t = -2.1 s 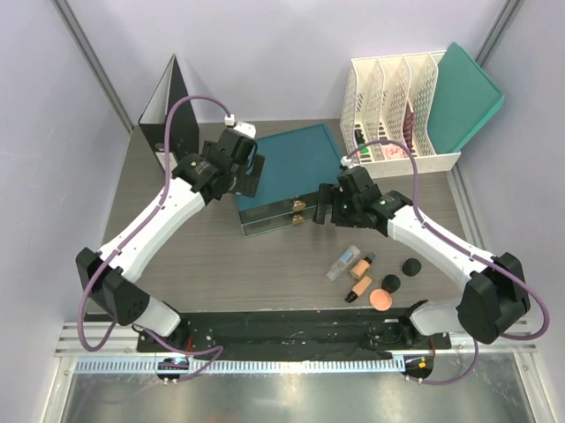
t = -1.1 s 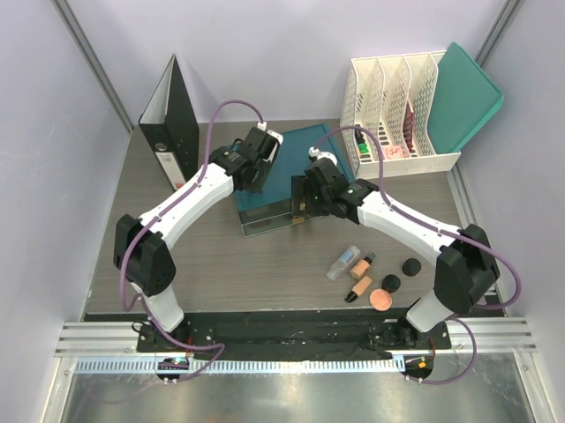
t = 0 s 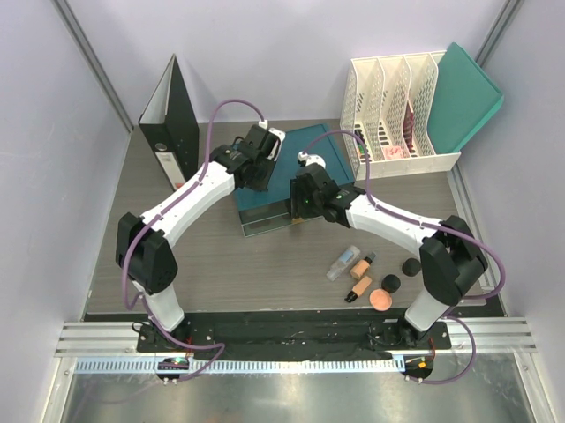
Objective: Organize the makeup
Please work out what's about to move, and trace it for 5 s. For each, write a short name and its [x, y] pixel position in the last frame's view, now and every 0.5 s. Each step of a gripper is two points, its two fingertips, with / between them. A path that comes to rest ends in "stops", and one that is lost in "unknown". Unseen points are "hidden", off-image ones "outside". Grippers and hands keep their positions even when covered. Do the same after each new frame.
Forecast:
upper clear drawer with gold handle: [291, 183] [294, 186] [303, 201] [309, 213] [312, 218] [312, 218] [312, 218] [312, 218] [310, 216] [305, 211] [305, 211]
robot's left gripper: [260, 186]/[260, 186] [263, 185]/[263, 185] [268, 184]/[268, 184] [271, 181]/[271, 181] [270, 177]/[270, 177] [267, 172]/[267, 173] [267, 179]/[267, 179] [269, 187]/[269, 187] [284, 204]/[285, 204] [296, 221]/[311, 235] [321, 244]/[336, 267]
robot's right gripper: [292, 209]/[304, 208] [295, 210]/[307, 209] [307, 227]/[319, 225] [315, 241]/[327, 239] [316, 243]/[329, 242] [326, 250]/[347, 248] [338, 242]/[358, 240] [327, 219]/[327, 219] [304, 202]/[304, 202] [296, 196]/[302, 195] [324, 171]/[343, 171]

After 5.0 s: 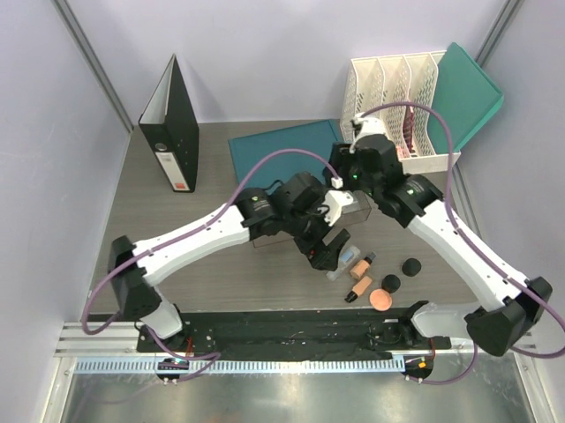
clear bottle with blue label: [343, 263] [344, 263] [346, 265] [344, 263] [337, 260] [329, 256] hidden hidden hidden hidden [337, 211]
robot's left gripper: [321, 244]/[336, 267] [330, 259]/[343, 280] [338, 264]/[350, 287] [336, 256]/[350, 278] [338, 262]/[344, 270] [324, 253]/[330, 263] [327, 231]/[333, 243] [321, 188]/[329, 197] [322, 194]/[330, 203] [321, 198]/[333, 214] [317, 182]/[336, 204]
robot's right gripper: [324, 171]/[343, 171] [375, 173]/[404, 181] [381, 186]/[410, 194] [381, 187]/[410, 195] [380, 190]/[409, 197] [377, 189]/[406, 196] [370, 188]/[398, 194] [368, 186]/[397, 193] [374, 185]/[403, 193] stops

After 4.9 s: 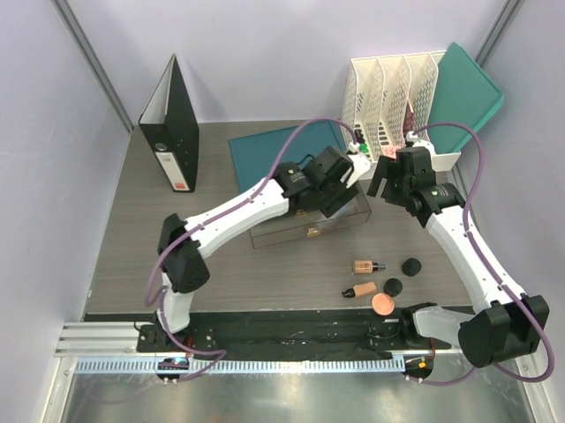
peach tube with black cap: [360, 290] [360, 290] [360, 290] [360, 290] [360, 290] [355, 289] hidden hidden hidden [297, 218] [297, 217]
robot's left gripper: [318, 187]/[334, 206] [339, 222]/[353, 247] [348, 269]/[357, 291] [354, 287]/[363, 309] [360, 285]/[369, 305] [354, 284]/[358, 292] [349, 238]/[354, 247] [304, 195]/[310, 202] [301, 204]/[308, 212] [303, 198]/[315, 213] [311, 181]/[327, 203]
robot's right gripper: [373, 188]/[402, 196] [370, 195]/[397, 205] [391, 191]/[415, 206] [391, 194]/[415, 209] [389, 198]/[412, 213] [387, 200]/[410, 214] [387, 201]/[410, 216] [385, 202]/[407, 217] [383, 206]/[406, 221] stops

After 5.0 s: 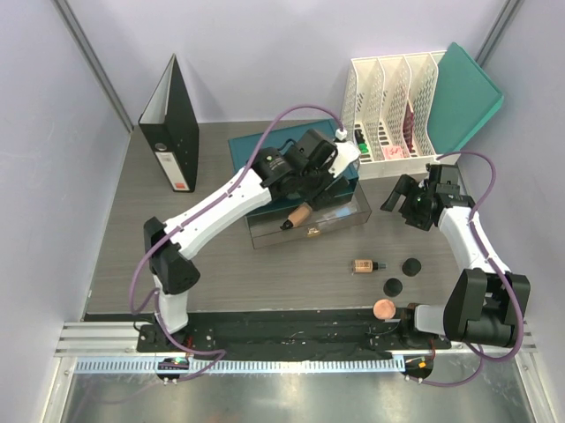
foundation pump bottle: [368, 266] [368, 266] hidden [368, 266] [368, 266] [366, 266] hidden hidden hidden hidden [313, 211]
robot's left gripper: [309, 181]/[325, 202] [351, 233]/[358, 260] [357, 257]/[361, 282] [363, 261]/[368, 284] [362, 262]/[367, 280] [361, 263]/[364, 271] [367, 238]/[370, 249] [326, 192]/[330, 202] [311, 197]/[316, 207] [309, 197]/[319, 218] [302, 177]/[313, 193]
robot's right gripper: [383, 208]/[406, 221] [382, 207]/[405, 221] [383, 202]/[405, 217] [387, 204]/[407, 221] [386, 204]/[405, 221] [385, 204]/[405, 221] [384, 205]/[403, 222] [383, 203]/[401, 220] [382, 207]/[399, 225] [381, 207]/[399, 225] [388, 193]/[407, 209]

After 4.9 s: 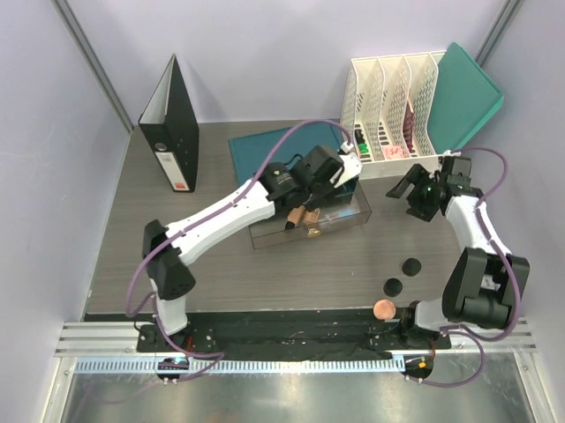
upper clear drawer with gold handle: [305, 211] [305, 211] [305, 211] [305, 211] [299, 192] [297, 185] [296, 180] stops
peach tube with black cap: [295, 216] [295, 215] [295, 215] [295, 215] [288, 196] hidden hidden hidden hidden hidden hidden
foundation pump bottle: [313, 211] [313, 211] [313, 211] [313, 211] [306, 194] hidden hidden hidden hidden hidden hidden
robot's left gripper: [303, 178]/[315, 196] [274, 161]/[274, 161] [267, 170]/[267, 170] [271, 171]/[271, 171] [272, 172]/[272, 172] [274, 173]/[274, 173] [275, 174]/[275, 174] stops
robot's right gripper: [388, 195]/[407, 210] [344, 175]/[367, 178] [328, 229]/[328, 229] [326, 234]/[326, 234] [321, 207]/[321, 207] [314, 198]/[314, 198] [319, 215]/[322, 215] [309, 230]/[323, 239] [302, 226]/[308, 240] [301, 217]/[302, 233] [295, 213]/[299, 228]

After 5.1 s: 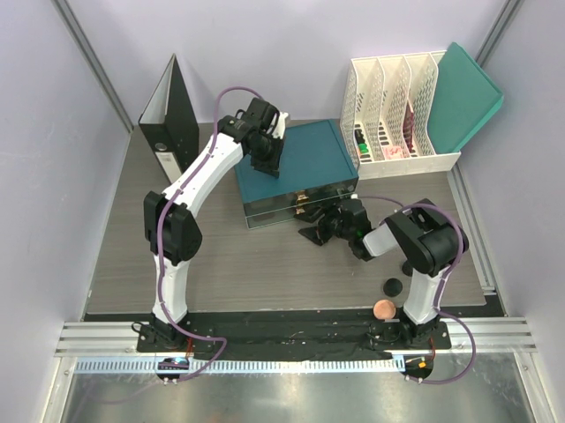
lower clear drawer with gold handle: [295, 192] [295, 192] [295, 192] [295, 192] [295, 192] [296, 195] [299, 201] [303, 210] [307, 220] stops
robot's left gripper: [279, 177]/[279, 177] [279, 177]/[279, 177] [279, 177]/[279, 177] [279, 177]/[279, 177] [279, 177]/[279, 177] [279, 176]/[279, 176] [279, 176]/[279, 176] [279, 177]/[279, 177] [280, 177]/[280, 177] [275, 175]/[277, 176] [286, 173]/[308, 184]
robot's right gripper: [296, 216]/[300, 230] [298, 215]/[302, 229] [298, 208]/[300, 222] [298, 211]/[302, 224] [303, 213]/[303, 214] [303, 215]/[303, 215] [305, 220]/[305, 221] [313, 236]/[313, 236] [316, 239]/[317, 240] [313, 235]/[317, 243] [338, 175]/[348, 192]

